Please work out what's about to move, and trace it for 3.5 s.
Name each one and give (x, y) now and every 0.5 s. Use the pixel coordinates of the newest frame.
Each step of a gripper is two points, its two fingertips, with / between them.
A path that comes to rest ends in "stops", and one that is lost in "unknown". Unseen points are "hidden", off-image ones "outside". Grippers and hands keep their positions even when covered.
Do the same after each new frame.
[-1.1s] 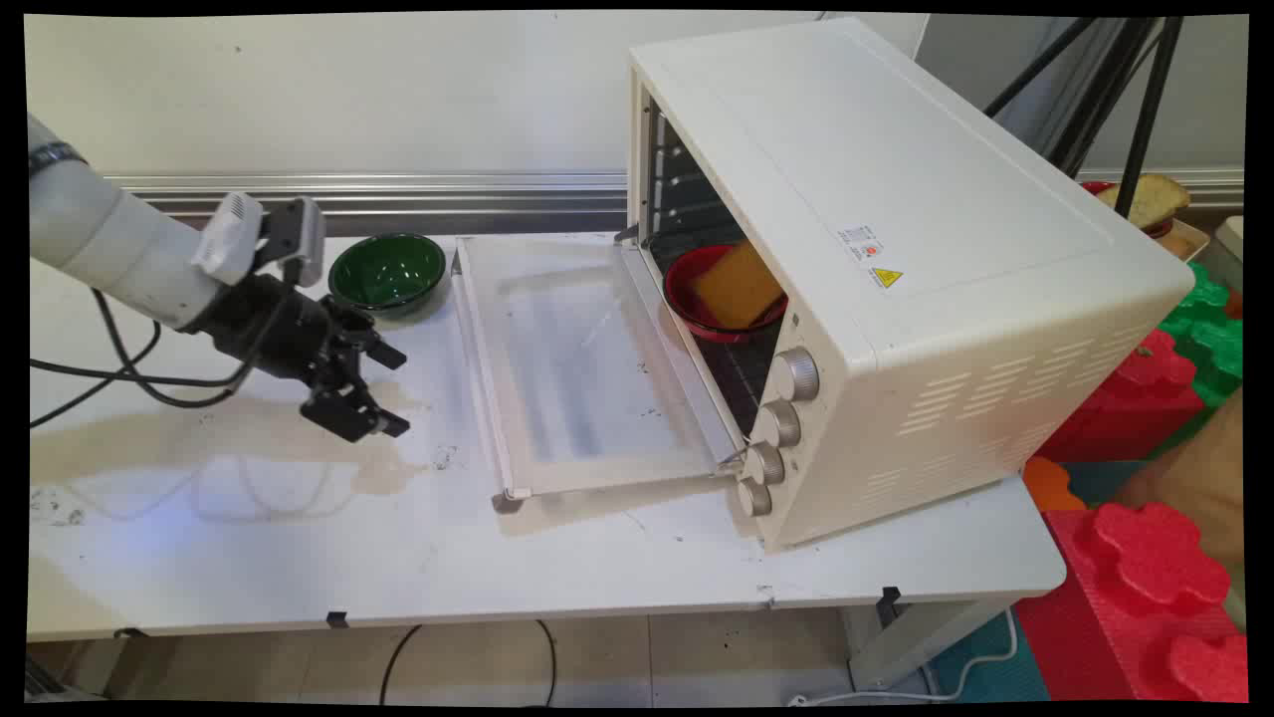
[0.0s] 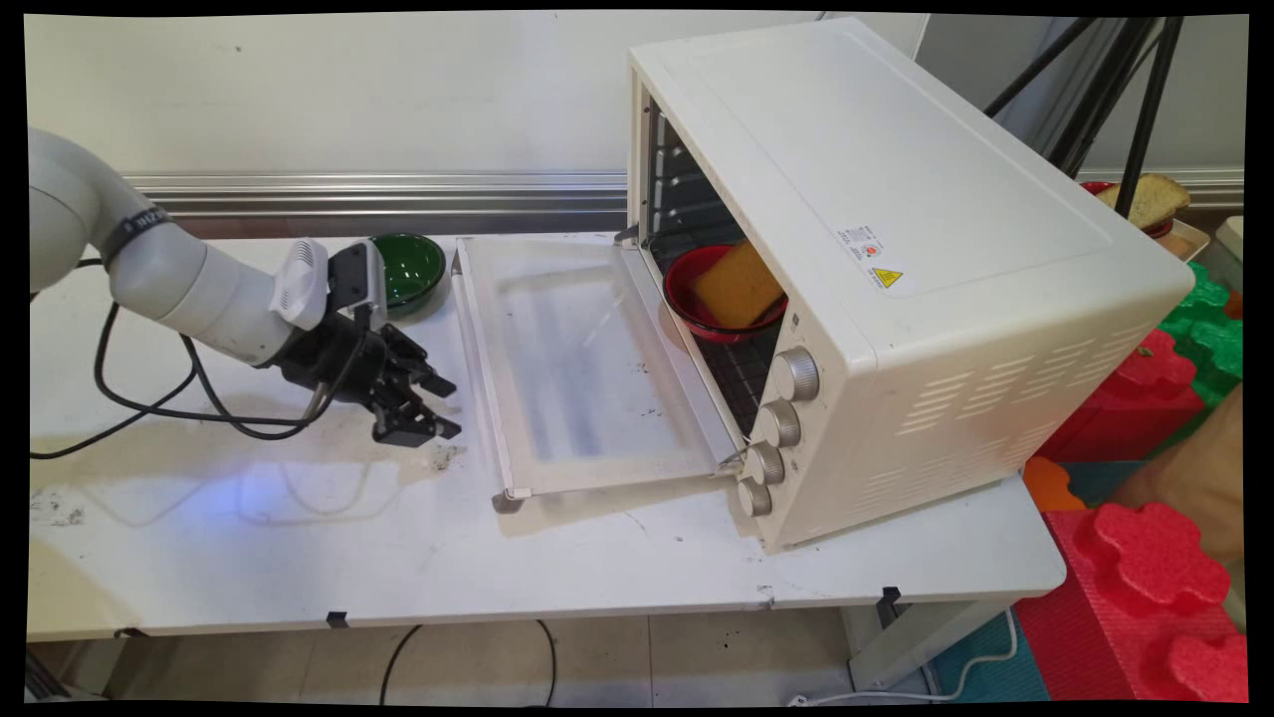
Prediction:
glass oven door with handle: (583, 358) (583, 358) (584, 357) (586, 347) (593, 328) (604, 310) (620, 294) (631, 285)
black robot gripper: (454, 388)/(460, 430) (475, 408)/(475, 416) (485, 397)/(485, 405) (497, 373)/(497, 381) (514, 336)/(514, 344) (531, 294)/(531, 302) (551, 253)/(551, 261) (561, 233)/(561, 241)

